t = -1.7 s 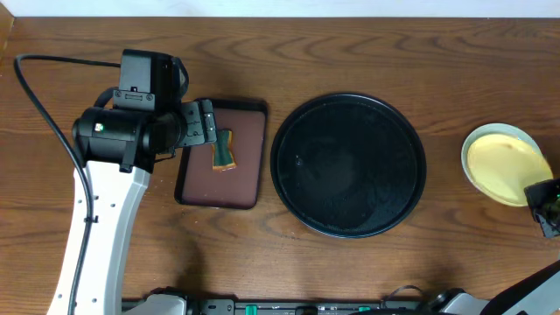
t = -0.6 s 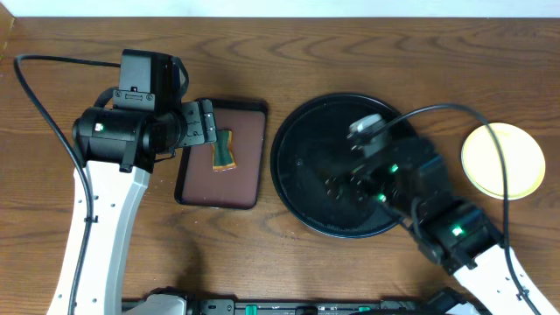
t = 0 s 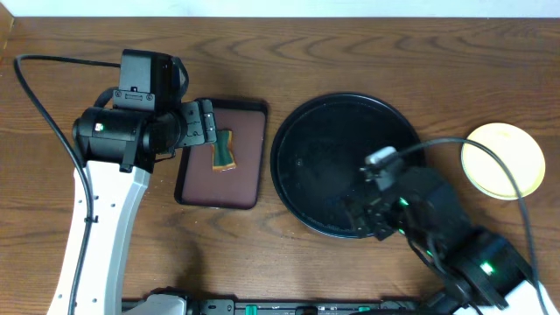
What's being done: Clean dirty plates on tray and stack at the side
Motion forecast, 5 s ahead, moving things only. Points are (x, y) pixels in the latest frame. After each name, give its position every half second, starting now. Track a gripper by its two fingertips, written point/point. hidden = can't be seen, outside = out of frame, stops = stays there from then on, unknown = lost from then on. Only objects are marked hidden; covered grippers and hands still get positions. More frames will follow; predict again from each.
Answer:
robot's left gripper: (165, 126)/(209, 121) (165, 126)/(209, 121) (165, 126)/(209, 121) (165, 126)/(209, 121) (165, 126)/(209, 121) (159, 133)/(205, 127) (140, 137)/(188, 132) (140, 165)/(184, 160) (144, 172)/(186, 168) (150, 182)/(189, 175) (151, 183)/(190, 176)
robot's right gripper: (343, 198)/(385, 174) (417, 187)/(469, 181) (408, 188)/(456, 184) (411, 183)/(459, 179) stops

